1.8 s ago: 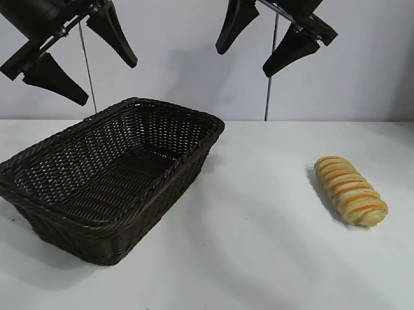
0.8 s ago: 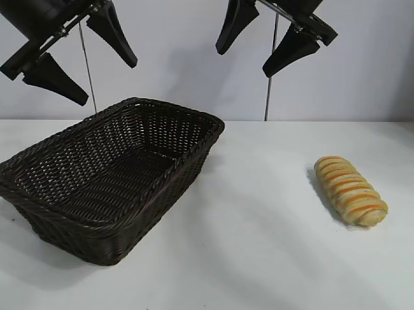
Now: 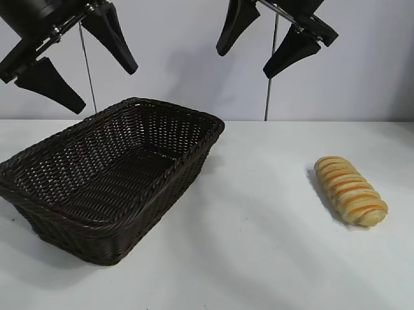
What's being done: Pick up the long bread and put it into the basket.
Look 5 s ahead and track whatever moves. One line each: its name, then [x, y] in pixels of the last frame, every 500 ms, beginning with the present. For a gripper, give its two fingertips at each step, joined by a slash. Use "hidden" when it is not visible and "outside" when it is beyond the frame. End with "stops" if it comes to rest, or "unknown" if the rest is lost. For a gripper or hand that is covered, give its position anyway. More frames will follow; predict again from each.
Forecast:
dark wicker basket: [111, 178] [111, 178] [111, 178] [111, 178] [111, 178] [111, 178] [112, 178] [116, 178] [120, 178] [116, 178] [127, 157]
left gripper: [82, 110]/[135, 70] [35, 90]/[104, 50] [0, 105]/[67, 66] [0, 132]/[49, 95] [3, 179]/[42, 138] [10, 211]/[60, 161] [18, 235]/[71, 181] [28, 229]/[61, 192] [38, 224]/[52, 202] [27, 216]/[36, 198] [29, 195]/[39, 179]

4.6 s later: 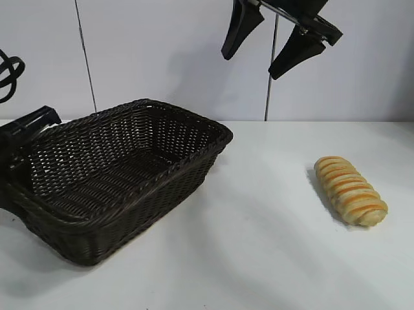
dark wicker basket: [115, 178] [131, 152] [154, 147] [158, 163] [162, 178] [164, 185] stops
left gripper: [23, 214]/[32, 196] [31, 190]/[40, 175] [55, 158]/[66, 150] [65, 166]/[76, 159] [74, 174]/[86, 169] [79, 178]/[91, 173] [62, 146]/[87, 137] [44, 112]/[84, 100] [53, 95]/[98, 73] [82, 97]/[126, 66] [108, 105]/[150, 73]

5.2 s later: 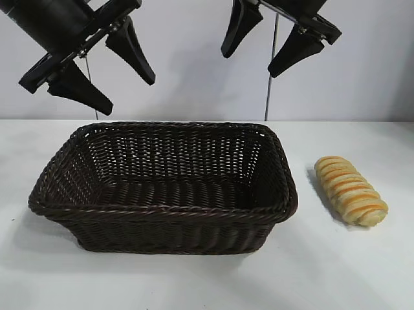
long striped bread: [350, 191] [350, 191] [350, 191] [350, 191] [350, 191] [350, 191] [350, 191] [350, 188] [346, 155] [333, 88] [295, 85]
right gripper: [225, 56]/[271, 75] [235, 67]/[283, 82] [285, 89]/[337, 88] [321, 88]/[375, 89] [338, 123]/[394, 126] [335, 166]/[390, 167] [330, 189]/[377, 189] [338, 185]/[362, 181] [335, 151]/[357, 148] [323, 84]/[345, 81] [285, 81]/[308, 78]

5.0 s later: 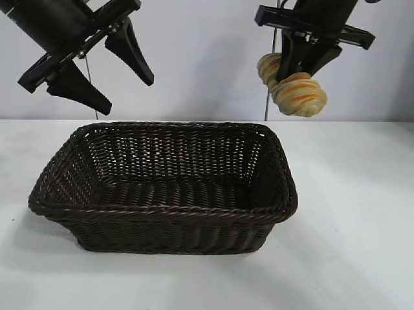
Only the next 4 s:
long striped bread: [292, 85] [256, 98] [221, 112] [190, 131] [178, 179] [175, 191] stops
right gripper: [282, 81]/[305, 78] [246, 94]/[270, 90] [210, 107]/[234, 102] [178, 118]/[207, 113] [164, 120]/[212, 121] [187, 100]/[238, 108] [222, 73]/[270, 88] [235, 63]/[283, 80] [235, 63]/[283, 80]

